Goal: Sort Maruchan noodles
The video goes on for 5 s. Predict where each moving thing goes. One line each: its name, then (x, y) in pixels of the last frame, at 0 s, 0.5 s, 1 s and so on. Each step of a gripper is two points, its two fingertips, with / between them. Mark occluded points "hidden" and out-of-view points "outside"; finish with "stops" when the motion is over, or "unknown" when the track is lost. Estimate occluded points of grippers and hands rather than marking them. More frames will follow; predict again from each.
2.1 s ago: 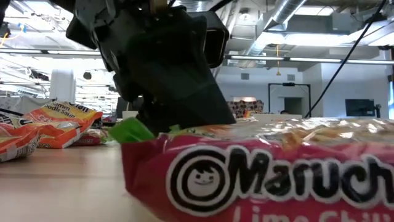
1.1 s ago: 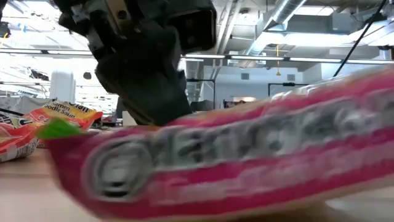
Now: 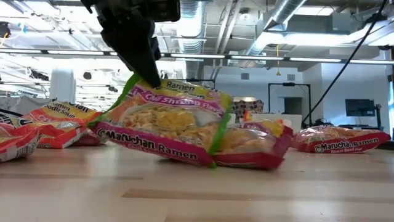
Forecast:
pink and green lime chili shrimp ramen packet: (161, 122) (142, 120) (135, 121) (139, 120) (146, 119) (154, 117) (162, 115) (161, 114) (158, 110) (161, 113) (172, 93)
dark red ramen packet: (229, 145) (236, 144) (236, 144) (237, 144) (237, 144) stops
robot's left gripper: (157, 86)/(157, 86) (135, 93)/(135, 93) (131, 92)/(131, 92) (140, 92)/(140, 92) (142, 91)/(142, 91) (156, 84)/(156, 84) (165, 80)/(165, 80) (168, 79)/(168, 79) (175, 79)/(175, 79) (177, 62)/(177, 61) (135, 81)/(138, 77)
robot's right gripper: outside (249, 16)/(250, 26) (253, 77)/(255, 81) (226, 87)/(225, 95) (207, 70)/(204, 78) (198, 74)/(196, 86) (194, 78)/(191, 95) (191, 97)/(189, 113) (191, 105)/(191, 106) (192, 109)/(192, 109) (197, 90)/(197, 90)

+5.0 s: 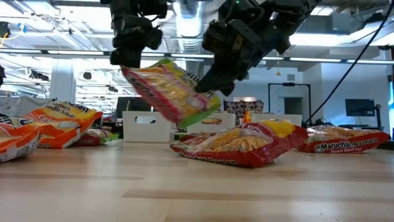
pink and green lime chili shrimp ramen packet: (172, 93) (184, 96) (192, 97) (196, 94) (198, 89) (193, 84) (191, 81) (182, 82) (173, 86) (163, 95) (156, 103)
robot's left gripper: (135, 81)/(138, 77) (155, 73)/(158, 69) (165, 72)/(169, 64) (173, 89)/(176, 79) (181, 83)/(183, 74) (183, 81)/(185, 70) (184, 78)/(185, 73) (179, 81)/(180, 76) (165, 80)/(167, 77) (157, 88)/(158, 85) (151, 100)/(153, 98)
robot's right gripper: (197, 90)/(197, 90) (203, 90)/(203, 90) (212, 95)/(212, 95) (214, 87)/(214, 87) (214, 84)/(214, 84) (207, 79)/(207, 79) (207, 74)/(207, 74) (215, 62)/(215, 64) (228, 56)/(228, 58) (232, 60)/(233, 62) (232, 60)/(233, 62)

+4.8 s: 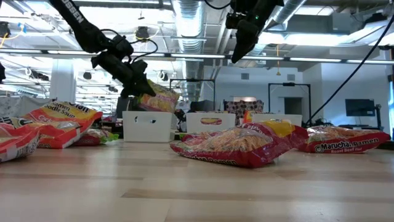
pink and green lime chili shrimp ramen packet: (156, 101) (155, 105) (157, 106) (156, 108) (150, 121) stops
robot's left gripper: (152, 97)/(155, 95) (151, 102)/(154, 99) (153, 103)/(156, 101) (151, 105)/(154, 103) (150, 106)/(155, 103) (158, 91)/(162, 86) (159, 64)/(157, 51) (154, 52)/(147, 32) (147, 49)/(137, 26) (144, 51)/(133, 27) (146, 44)/(134, 18)
robot's right gripper: (232, 60)/(232, 62) (232, 60)/(233, 62) (232, 60)/(233, 62) (230, 59)/(231, 61) (230, 59)/(231, 61) (231, 59)/(231, 61) (250, 67)/(250, 72) (284, 87)/(284, 93) (357, 77)/(352, 83) outside outside

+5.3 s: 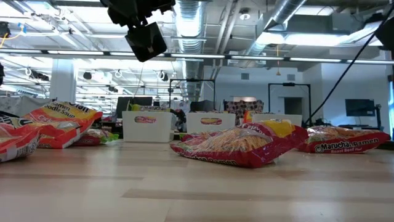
orange ramen packet: hidden hidden hidden hidden hidden hidden (321, 65) (293, 70) (275, 89) (268, 107) (265, 118)
robot's left gripper: (149, 43)/(137, 17) (152, 47)/(141, 23) (153, 47)/(142, 23) (155, 47)/(143, 23) (155, 49)/(145, 25) (159, 51)/(153, 29) (161, 33)/(155, 17) (155, 32)/(151, 19) (146, 32)/(142, 19) (146, 35)/(143, 26) (146, 39)/(143, 33)
robot's right gripper: outside outside outside outside outside outside (335, 64)/(335, 64) (278, 65)/(278, 64) (268, 82)/(268, 82) (261, 103)/(261, 103) (259, 116)/(259, 116)

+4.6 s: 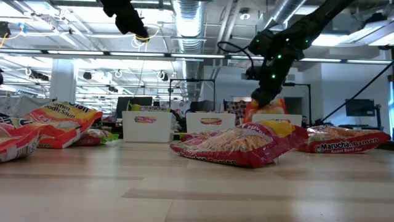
orange ramen packet: (267, 111) (265, 120) (266, 121) stops
robot's left gripper: (147, 36)/(143, 27) (146, 40)/(143, 34) (143, 45)/(143, 40) (139, 49)/(139, 44) (117, 56)/(118, 48) (102, 54)/(103, 42) (45, 46)/(40, 25) outside outside outside outside
robot's right gripper: (260, 106)/(260, 106) (260, 117)/(260, 116) (258, 119)/(261, 113) (252, 103)/(255, 96) (247, 88)/(249, 82) (251, 90)/(254, 84) (249, 89)/(251, 82) (250, 87)/(252, 81) stops

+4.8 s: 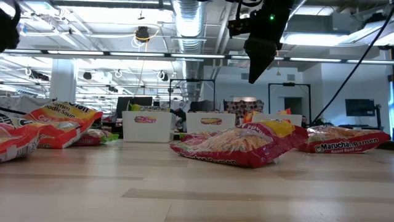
dark red roast beef ramen packet: hidden hidden hidden hidden (77, 77) (131, 91) (150, 89) (159, 83) (165, 74) (175, 74) (192, 77)
robot's left gripper: outside outside outside outside (96, 60)/(96, 60) (135, 72)/(135, 72) (147, 73)/(147, 73) (157, 65)/(157, 65) (167, 54)/(167, 54) (169, 54)/(169, 52) (174, 30)/(174, 23)
robot's right gripper: (251, 84)/(254, 79) (251, 84)/(254, 80) (252, 85)/(254, 82) (250, 86)/(252, 82) (220, 71)/(219, 75) (205, 56)/(203, 61) (188, 41)/(188, 49) (176, 47)/(176, 58) (174, 49)/(175, 59) (176, 56)/(176, 56) (194, 64)/(194, 64)

